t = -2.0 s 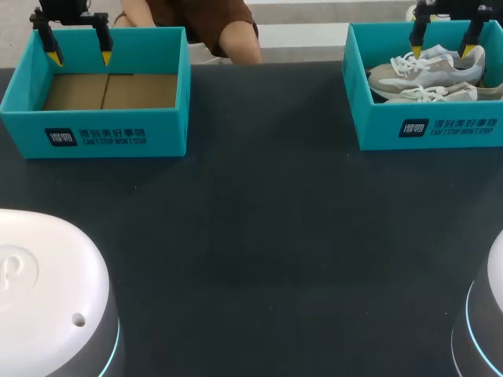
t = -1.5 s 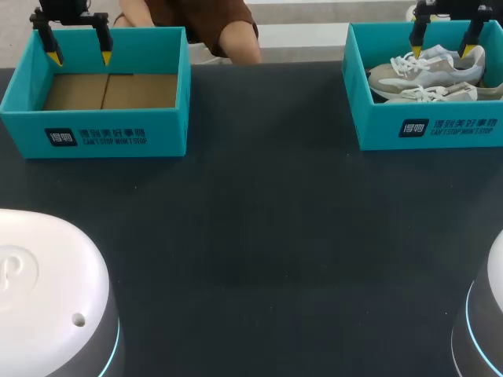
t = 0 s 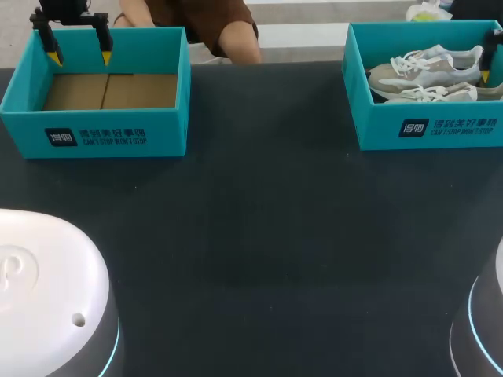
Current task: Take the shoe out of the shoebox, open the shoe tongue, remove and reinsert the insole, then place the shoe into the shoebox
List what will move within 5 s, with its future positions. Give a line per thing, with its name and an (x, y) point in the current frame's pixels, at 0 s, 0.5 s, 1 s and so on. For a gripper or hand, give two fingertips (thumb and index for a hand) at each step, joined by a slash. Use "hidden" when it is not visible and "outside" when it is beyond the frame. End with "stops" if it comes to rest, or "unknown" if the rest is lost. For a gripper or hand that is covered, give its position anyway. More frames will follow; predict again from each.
white and beige sneaker: (451, 105) (451, 105) (451, 105) (452, 100) (455, 87) (455, 47) (454, 38) (424, 57) (386, 82) (379, 89) (331, 124)
robot's right gripper: (486, 83)/outside (491, 92)/outside (493, 99)/outside outside outside outside outside (499, 35)/outside (457, 73)/(462, 73) (455, 77)/(459, 78) (416, 108)/(420, 108)

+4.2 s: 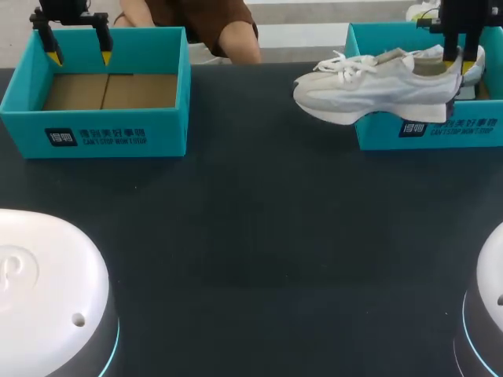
white and beige sneaker: (378, 88) (367, 97) (308, 141) (269, 178) (263, 194) (255, 203) (249, 220) (258, 234) (264, 237) stops
hand on the right: outside outside outside outside outside outside outside (191, 52)/(191, 60) (197, 54)/(194, 59) (205, 50)/(204, 56) outside
robot's right gripper: (454, 76)/(459, 76) (454, 78)/(458, 78) (384, 127)/(388, 126) (348, 171)/(352, 171) (341, 174)/(345, 173) (329, 173)/(333, 173) (321, 203)/(325, 203) (330, 218)/(333, 218) (330, 227)/(339, 227) (296, 219)/(337, 210) (293, 230)/(330, 202)

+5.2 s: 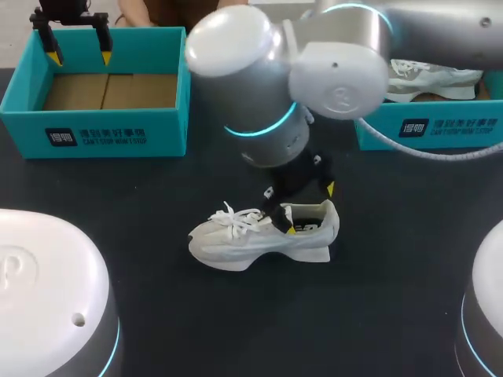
robot's right gripper: (294, 233)/(325, 200) (284, 239)/(307, 202) (304, 241)/(306, 202) (311, 243)/(304, 202) (324, 239)/(317, 199) (348, 231)/(343, 192) (353, 243)/(346, 204) (355, 241)/(347, 202) (357, 242)/(352, 204) (347, 250)/(346, 213) (327, 251)/(329, 215)

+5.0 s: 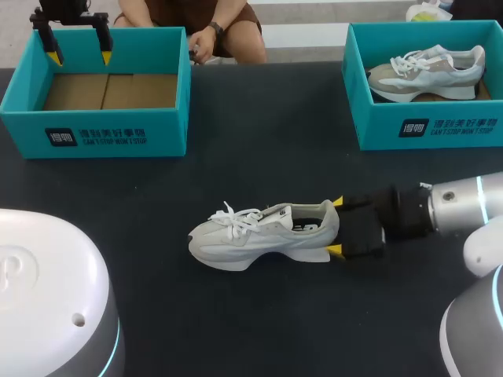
robot's left gripper: (65, 66)/(106, 65) (65, 66)/(106, 65) (65, 66)/(106, 65) (65, 66)/(106, 65) (65, 66)/(106, 65) (65, 66)/(106, 65) (69, 64)/(110, 61) (104, 78)/(147, 72) (149, 115)/(193, 105) (150, 118)/(193, 109) (175, 143)/(220, 136)
robot's right gripper: (327, 251)/(329, 215) (311, 255)/(312, 220) (306, 250)/(306, 219) stops

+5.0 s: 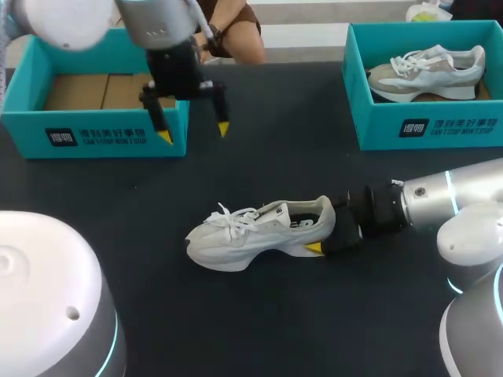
hand on the left: outside outside outside outside outside outside (218, 5)/(219, 12) (229, 6)/(228, 13) outside (229, 1)/(234, 5) (185, 10)/(187, 20)
hand on the right: (196, 54)/(197, 61) outside outside outside outside outside outside outside outside outside (189, 9)/(193, 13)
robot's left gripper: (175, 143)/(220, 136) (213, 167)/(259, 166) (236, 197)/(282, 192) (237, 204)/(283, 199) (248, 215)/(292, 211) (252, 223)/(293, 222) (236, 224)/(278, 225) (234, 223)/(255, 222) (222, 226)/(224, 226) (201, 241)/(205, 239) (182, 259)/(203, 249)

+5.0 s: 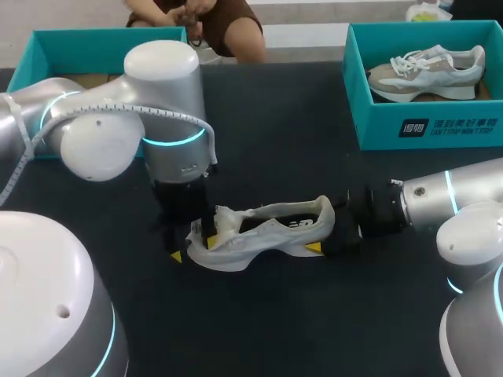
hand on the left: (185, 10)/(187, 20) (191, 2)/(206, 9) outside (188, 13)/(193, 22) outside outside outside outside (186, 3)/(189, 12) (190, 4)/(193, 14) (192, 4)/(194, 15)
hand on the right: (189, 9)/(193, 13) (210, 3)/(215, 9) outside outside outside outside outside outside (202, 7)/(200, 16) (206, 10)/(205, 19) (208, 11)/(207, 20)
robot's left gripper: (182, 259)/(203, 249) (172, 241)/(214, 224) (189, 186)/(233, 179) (231, 140)/(266, 149) (262, 139)/(266, 142) (267, 141)/(267, 142) (280, 161)/(280, 162) (282, 182)/(282, 183) (288, 207)/(288, 207) (285, 224)/(285, 224) (283, 236)/(283, 240)

